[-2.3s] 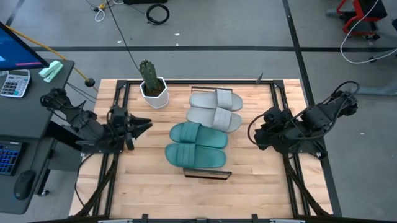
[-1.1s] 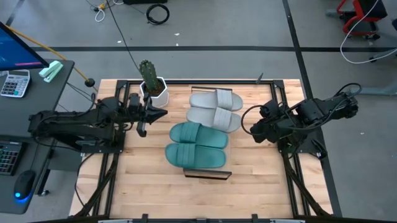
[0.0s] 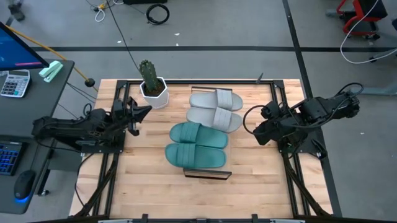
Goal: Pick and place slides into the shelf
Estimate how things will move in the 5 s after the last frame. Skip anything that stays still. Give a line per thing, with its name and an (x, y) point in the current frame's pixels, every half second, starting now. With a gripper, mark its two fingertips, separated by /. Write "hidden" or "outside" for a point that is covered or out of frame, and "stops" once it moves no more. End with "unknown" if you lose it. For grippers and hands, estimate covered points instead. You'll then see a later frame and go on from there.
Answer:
robot's left gripper: (152, 107)/(152, 107) (150, 110)/(150, 110) (149, 112)/(149, 112) (154, 117)/(154, 117) (155, 121)/(155, 121) stops
robot's right gripper: (257, 129)/(262, 124) (257, 130)/(263, 126) (257, 131)/(263, 127) (257, 131)/(263, 127) (264, 128)/(268, 125) (257, 136)/(257, 136) (259, 133)/(259, 133) (254, 131)/(254, 131) (252, 130)/(252, 130) (249, 134)/(249, 134) (245, 131)/(245, 131)

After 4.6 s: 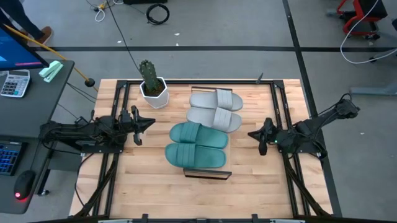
robot's right gripper: (248, 134)/(248, 134) (244, 129)/(244, 129) (245, 123)/(245, 123) (248, 117)/(248, 117) (250, 117)/(250, 117) (246, 127)/(246, 127) stops

